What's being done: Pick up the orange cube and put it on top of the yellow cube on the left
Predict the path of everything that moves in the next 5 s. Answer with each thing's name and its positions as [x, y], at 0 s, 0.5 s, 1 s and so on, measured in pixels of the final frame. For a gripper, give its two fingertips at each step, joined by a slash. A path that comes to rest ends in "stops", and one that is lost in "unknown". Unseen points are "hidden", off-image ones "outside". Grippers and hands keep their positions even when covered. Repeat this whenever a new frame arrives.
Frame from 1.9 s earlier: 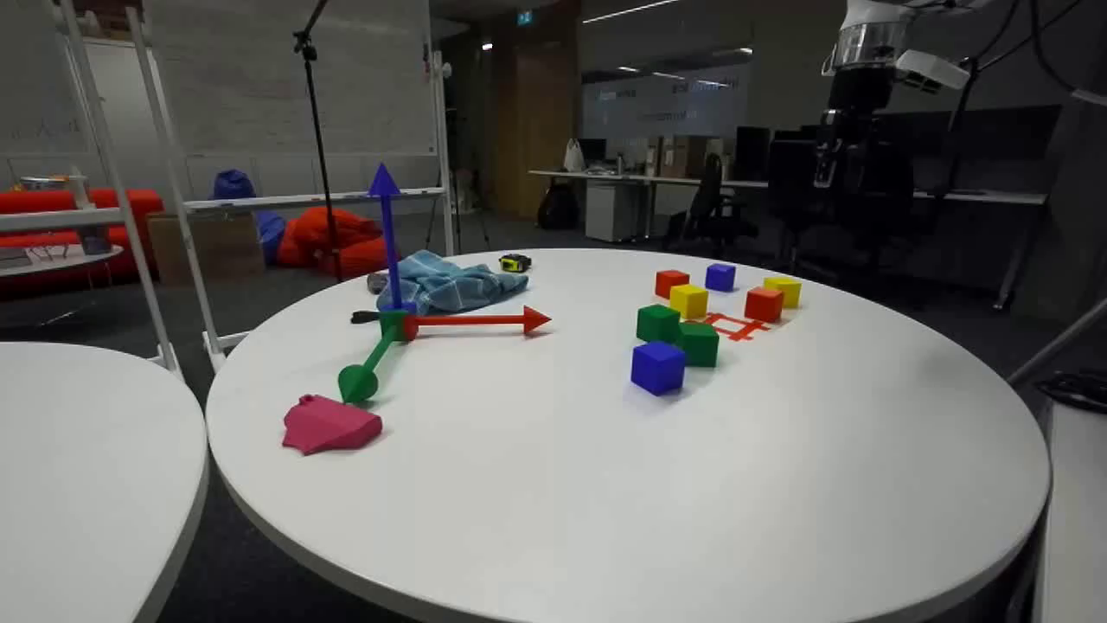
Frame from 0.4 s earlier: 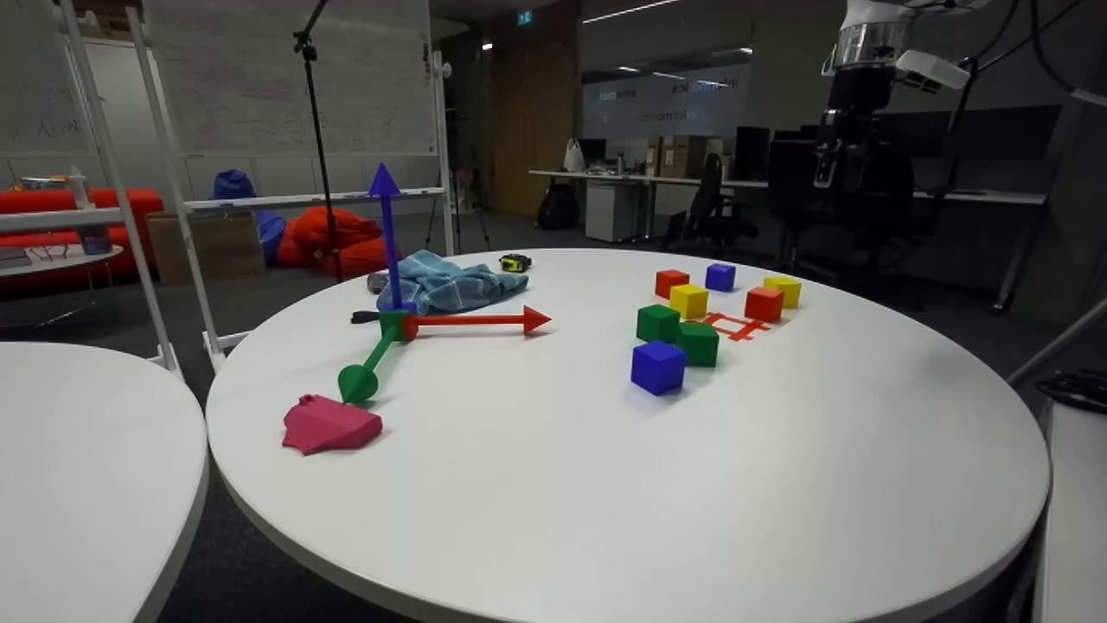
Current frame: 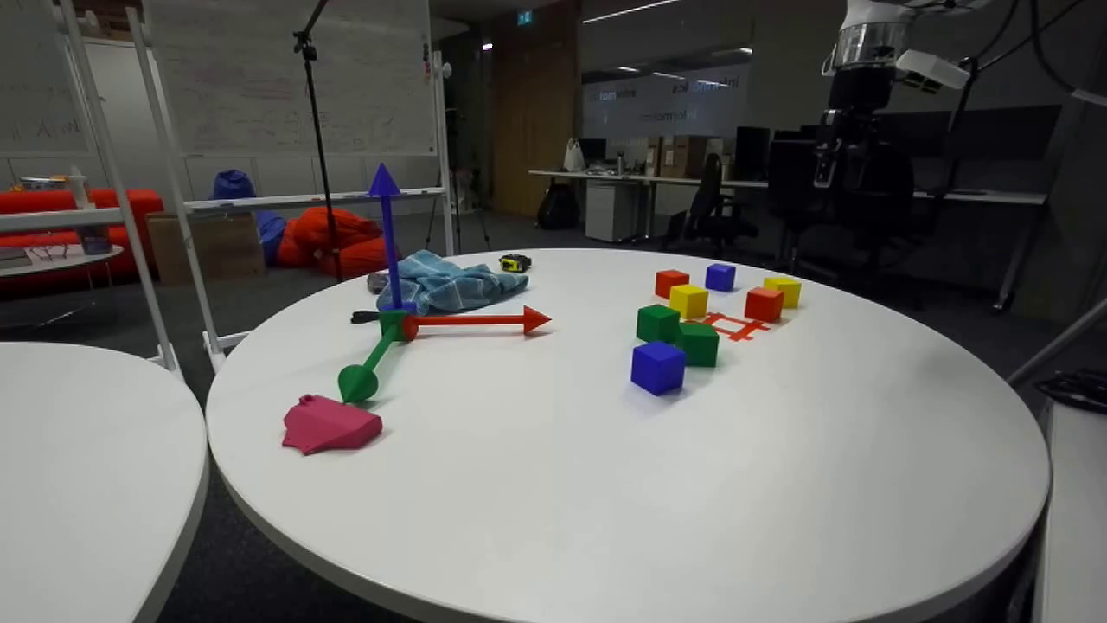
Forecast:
robot gripper: [820, 187]/[848, 189] [807, 186]/[837, 187] [777, 194]/[806, 194] [754, 215]/[781, 215] [749, 243]/[775, 241] [752, 263]/[777, 262] [758, 280]/[780, 277] [758, 284]/[778, 279] [752, 287]/[771, 282] [754, 291]/[773, 287] [759, 294]/[778, 290]

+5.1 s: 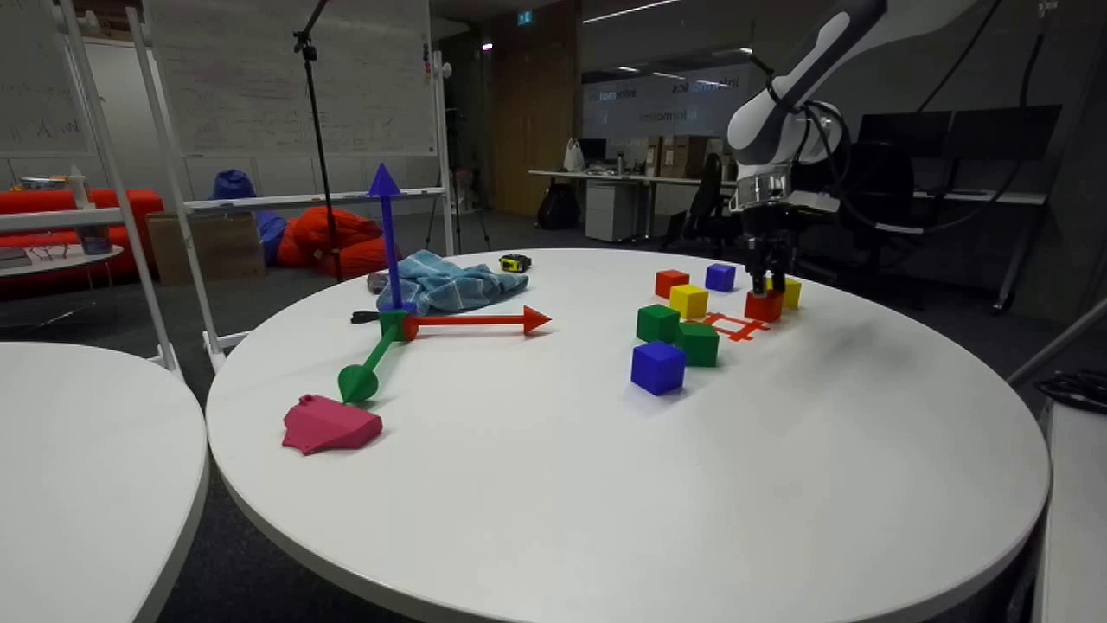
orange cube: [763, 305] [763, 305] [762, 306] [761, 305] [760, 291] [758, 261] [763, 237] [756, 219] [740, 236] [725, 256] [726, 278]
robot gripper: [759, 294]/[778, 291] [757, 294]/[776, 291] [758, 296]/[772, 292] [759, 296]/[770, 291] [758, 282]/[769, 278] [756, 253]/[766, 249] [761, 227]/[770, 225] [755, 209]/[763, 207] [738, 226]/[747, 224] [721, 245]/[732, 244] [721, 268]/[733, 264]

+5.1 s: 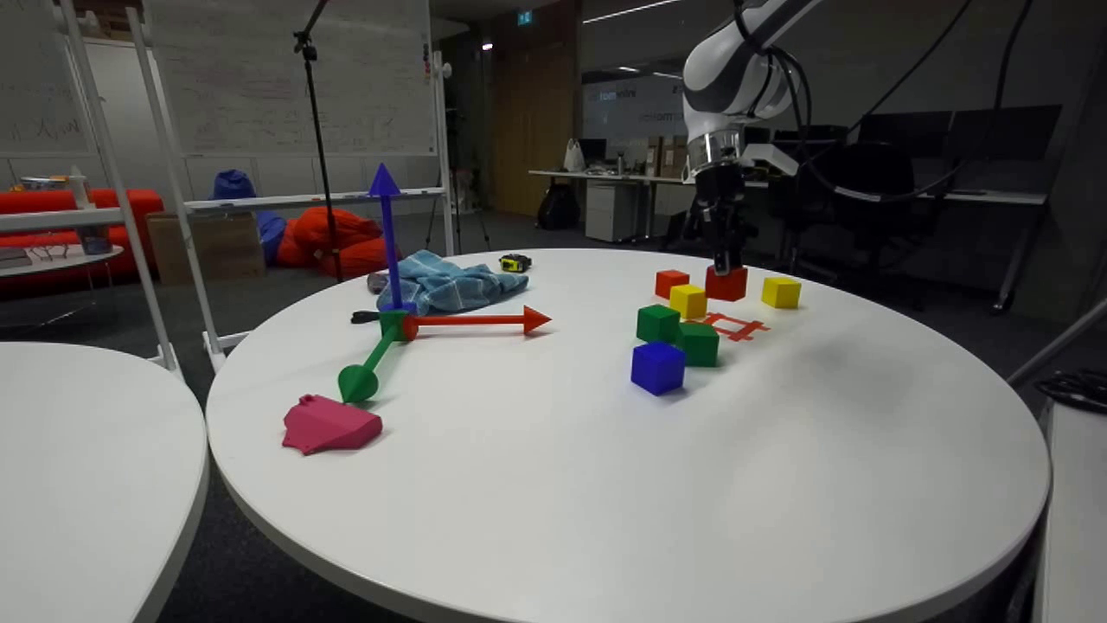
orange cube: [726, 284] [710, 284] [706, 278] [702, 268] [693, 262] [691, 266] [688, 272] stops
robot gripper: [721, 273]/[733, 270] [707, 275]/[717, 270] [703, 270]/[714, 265] [698, 259]/[710, 256] [688, 254]/[700, 250] [686, 257]/[698, 254] [682, 264]/[696, 260] [681, 265]/[702, 263] [682, 257]/[712, 257] [688, 242]/[718, 242] [699, 230]/[730, 230]

